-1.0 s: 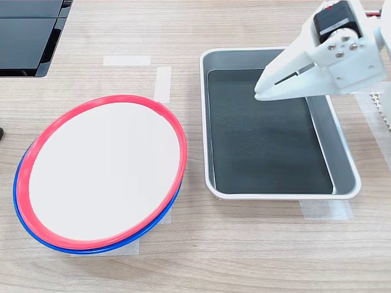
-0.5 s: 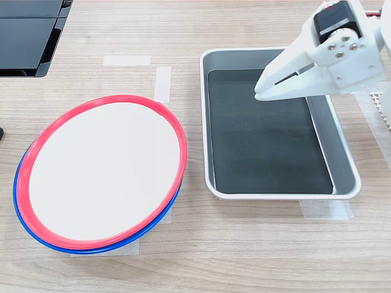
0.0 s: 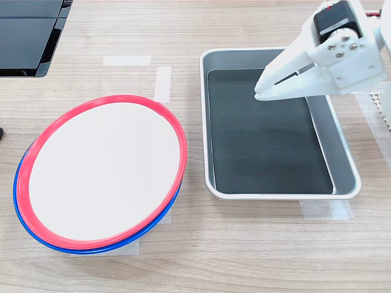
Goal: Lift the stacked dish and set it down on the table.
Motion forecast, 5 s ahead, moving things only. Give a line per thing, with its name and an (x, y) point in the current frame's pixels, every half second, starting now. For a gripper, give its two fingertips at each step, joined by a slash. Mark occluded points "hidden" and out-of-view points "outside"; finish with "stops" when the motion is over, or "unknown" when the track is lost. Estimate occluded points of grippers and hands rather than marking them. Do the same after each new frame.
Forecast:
red-rimmed white bowl: (103, 173) (103, 173) (103, 173) (103, 173) (100, 174) (93, 171) (71, 107) (101, 41) (112, 49) (118, 61) (122, 63)
white robot gripper: (255, 91)/(256, 98) (251, 88)/(253, 95) (248, 85)/(249, 92) (175, 121)/(201, 122) (166, 145)/(182, 148) (165, 142)/(173, 150) (159, 76)/(169, 100) (167, 30)/(172, 55) (166, 44)/(171, 63) (173, 55)/(181, 69) (186, 52)/(201, 59)

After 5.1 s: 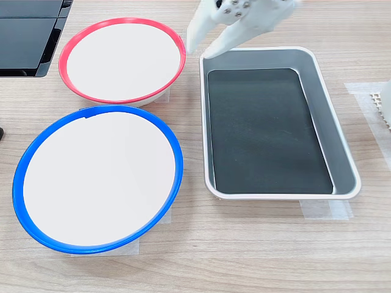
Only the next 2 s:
white robot gripper: (189, 51)/(205, 57) (235, 69)/(237, 75) (251, 88)/(251, 95) (255, 93)/(256, 99) (255, 93)/(256, 99)

